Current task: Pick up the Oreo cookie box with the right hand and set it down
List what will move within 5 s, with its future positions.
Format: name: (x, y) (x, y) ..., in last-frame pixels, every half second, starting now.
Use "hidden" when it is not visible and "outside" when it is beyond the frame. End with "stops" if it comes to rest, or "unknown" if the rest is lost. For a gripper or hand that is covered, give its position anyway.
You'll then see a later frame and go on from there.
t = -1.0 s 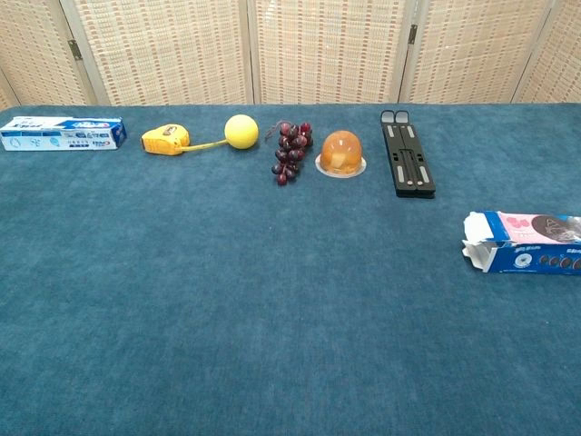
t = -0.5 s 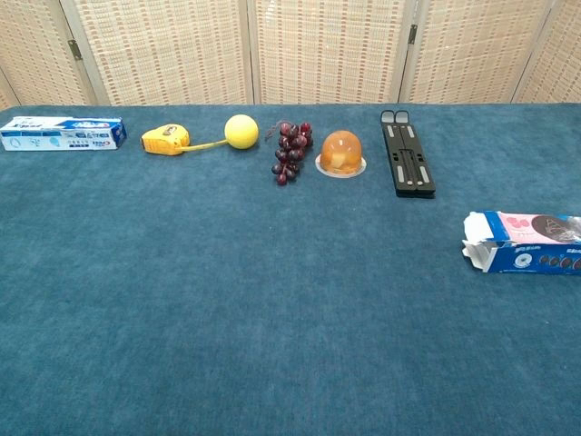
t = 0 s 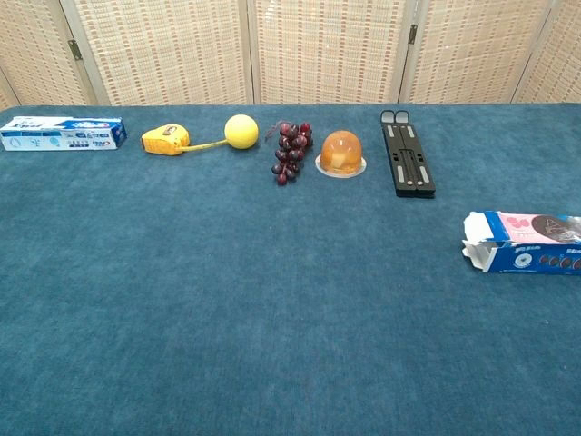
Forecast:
blue and pink Oreo box: (540, 243) (540, 243) (540, 243) (540, 243) (540, 238) (535, 221) (540, 199) (532, 139) (537, 92) (519, 123) (487, 209)
blue cookie packet with white print: hidden hidden hidden hidden hidden hidden hidden (472, 203) (458, 191) stops

